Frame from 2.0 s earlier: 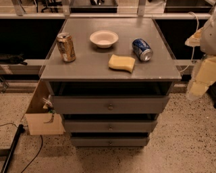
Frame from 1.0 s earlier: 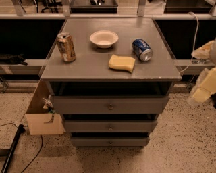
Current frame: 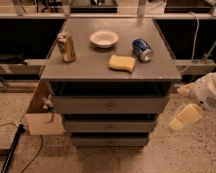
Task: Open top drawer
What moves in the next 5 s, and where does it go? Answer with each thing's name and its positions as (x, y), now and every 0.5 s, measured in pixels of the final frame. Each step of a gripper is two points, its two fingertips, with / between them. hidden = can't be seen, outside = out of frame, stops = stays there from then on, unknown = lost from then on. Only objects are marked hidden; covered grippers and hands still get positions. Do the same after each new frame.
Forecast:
gripper with yellow fingers: (178, 90)/(171, 129) (172, 88)/(163, 125) (166, 86)/(156, 121) (160, 86)/(149, 120) (156, 91)/(143, 127) (149, 92)/(136, 124) (142, 91)/(130, 121) (142, 96)/(131, 126) (142, 98)/(131, 127) (140, 95)/(129, 123) (138, 93)/(128, 122)

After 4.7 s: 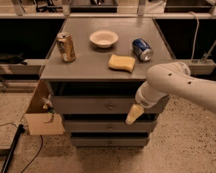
gripper with yellow fingers: (139, 94)/(129, 122) (138, 93)/(128, 121) (135, 93)/(127, 121) (132, 93)/(124, 121) (129, 95)/(122, 122) (127, 96)/(120, 122) (126, 97)/(121, 117) (125, 98)/(122, 112) (125, 99)/(123, 108) (125, 100)/(124, 106) (125, 100)/(124, 106)

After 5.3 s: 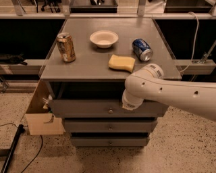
gripper with yellow fingers: (125, 100)/(124, 106) (125, 100)/(124, 107) (125, 101)/(124, 107) (125, 103)/(124, 109) (125, 104)/(124, 110) (125, 104)/(124, 110) (125, 104)/(124, 110) (126, 105)/(125, 111) (126, 106)/(125, 111) (126, 106)/(125, 112) (127, 105)/(124, 117)

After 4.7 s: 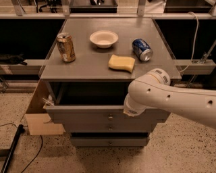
grey top drawer: (110, 105) (110, 105) (110, 105) (110, 106) (110, 107) (110, 108) (110, 108) (110, 109) (110, 110) (110, 112) (110, 113)
gripper with yellow fingers: (127, 106)/(125, 112) (128, 104)/(124, 119) (129, 103)/(125, 124) (128, 107)/(125, 118) (128, 109)/(126, 117) (129, 111)/(127, 118) (129, 111)/(127, 118) (129, 111)/(127, 120) (130, 113)/(127, 125) (132, 115)/(129, 130) (135, 117)/(131, 134)

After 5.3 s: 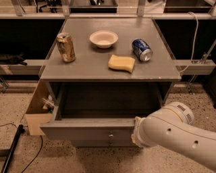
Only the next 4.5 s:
grey top drawer: (110, 114) (110, 114) (110, 114) (110, 114) (110, 115) (110, 116) stops
gripper with yellow fingers: (137, 118)/(133, 137) (137, 118)/(132, 143) (137, 119)/(132, 149) (137, 119)/(132, 149) (137, 121)/(132, 147) (137, 123)/(134, 143) (137, 126)/(135, 139) (137, 126)/(135, 140) (138, 122)/(134, 152) (139, 118)/(134, 165)

